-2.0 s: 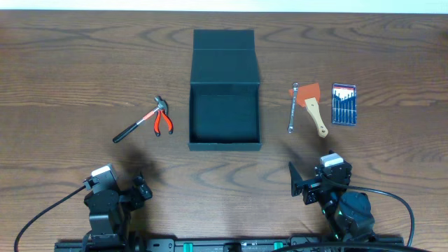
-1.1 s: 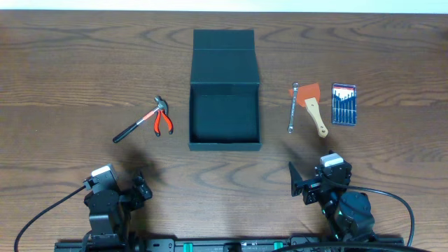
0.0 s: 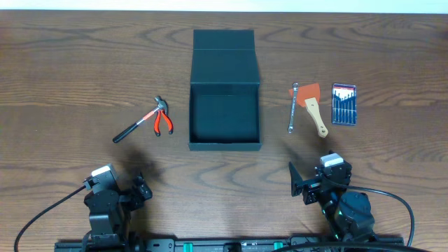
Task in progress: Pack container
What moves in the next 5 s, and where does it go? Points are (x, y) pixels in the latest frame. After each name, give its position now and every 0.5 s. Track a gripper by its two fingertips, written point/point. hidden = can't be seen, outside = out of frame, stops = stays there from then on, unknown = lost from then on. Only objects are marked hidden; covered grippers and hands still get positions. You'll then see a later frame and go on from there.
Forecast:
right gripper: (290, 162)/(330, 151) (290, 162)/(330, 151) (290, 162)/(330, 151) (290, 161)/(329, 152) (290, 157)/(325, 154) (294, 143)/(330, 147) (309, 119)/(343, 130) (327, 101)/(357, 113) (331, 100)/(360, 108) (324, 104)/(357, 111) (326, 106)/(357, 111)

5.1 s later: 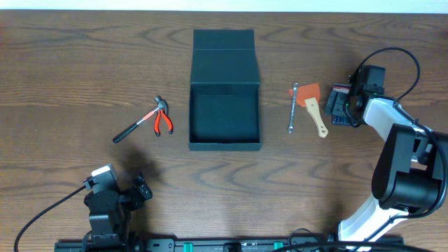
blue screwdriver set case: (344, 104) (345, 105) (346, 106) (345, 104) (334, 95) (310, 75) (279, 68) (232, 108) (238, 118) (242, 119) (243, 120)
right gripper: (327, 106)/(358, 111) (331, 104)/(358, 109) (333, 104)/(358, 109) (332, 102)/(357, 108) (322, 94)/(346, 98) (297, 75)/(323, 76) (266, 69)/(292, 67) (216, 110)/(244, 104) (217, 115)/(250, 114) (216, 114)/(253, 114) (223, 92)/(259, 90)

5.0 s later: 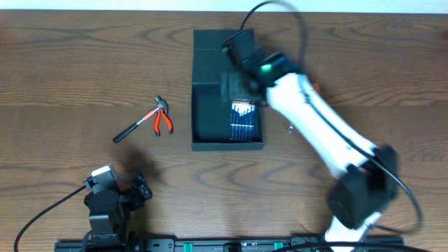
silver wrench: (293, 108) (293, 108) (293, 108) (293, 108) (293, 107) (294, 106) (294, 106) (295, 106) (294, 106) (293, 105) (283, 105)
right gripper: (223, 92)/(259, 90) (285, 80)/(316, 85) (278, 104)/(306, 109) (277, 108)/(303, 112) (279, 107)/(302, 111) (281, 106)/(301, 110) (285, 105)/(300, 109) (289, 105)/(298, 108) (290, 105)/(297, 107) (290, 104)/(296, 106) (280, 104)/(286, 106)

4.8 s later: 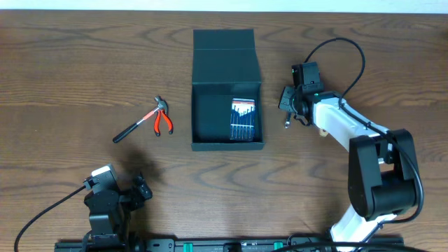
silver wrench: (293, 104) (270, 106) (247, 109) (224, 112) (218, 116) (215, 119) stops
right gripper: (289, 103)/(295, 105) (266, 106)/(273, 108) (243, 110)/(250, 110) (221, 113)/(227, 113) (221, 112)/(233, 112) (249, 98)/(268, 99) (305, 90)/(326, 92) (313, 99)/(335, 101) (306, 105)/(327, 105) (307, 107)/(324, 105) (311, 106)/(322, 104)

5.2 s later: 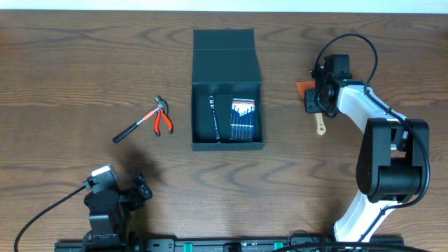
orange scraper with wooden handle: (314, 106) (314, 105) (313, 97) (301, 78) (239, 82) (223, 105) (224, 117) (225, 122) (227, 123) (229, 124) (231, 125)
right gripper: (312, 105)/(321, 104) (312, 104)/(321, 104) (310, 94)/(320, 94) (298, 77)/(307, 75) (238, 89)/(247, 84) (224, 112)/(230, 104) (228, 123)/(231, 114) (231, 127)/(232, 118) (232, 127)/(232, 118) (232, 132)/(234, 115) (231, 136)/(235, 112)

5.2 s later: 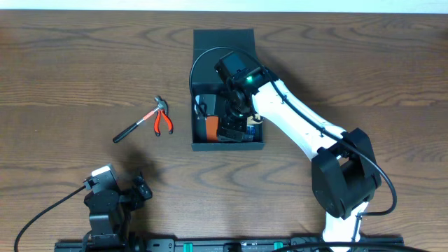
orange scraper with wooden handle: (232, 125) (232, 126) (232, 126) (232, 125) (231, 124) (232, 120) (227, 120) (225, 120) stops
right gripper: (230, 138)/(235, 111) (238, 133)/(242, 111) (241, 131)/(245, 111) (242, 130)/(247, 111) (242, 133)/(246, 115) (240, 131)/(247, 114) (237, 134)/(246, 114) (230, 132)/(243, 111) (235, 128)/(252, 105) (259, 138)/(282, 115) (275, 161)/(300, 138)

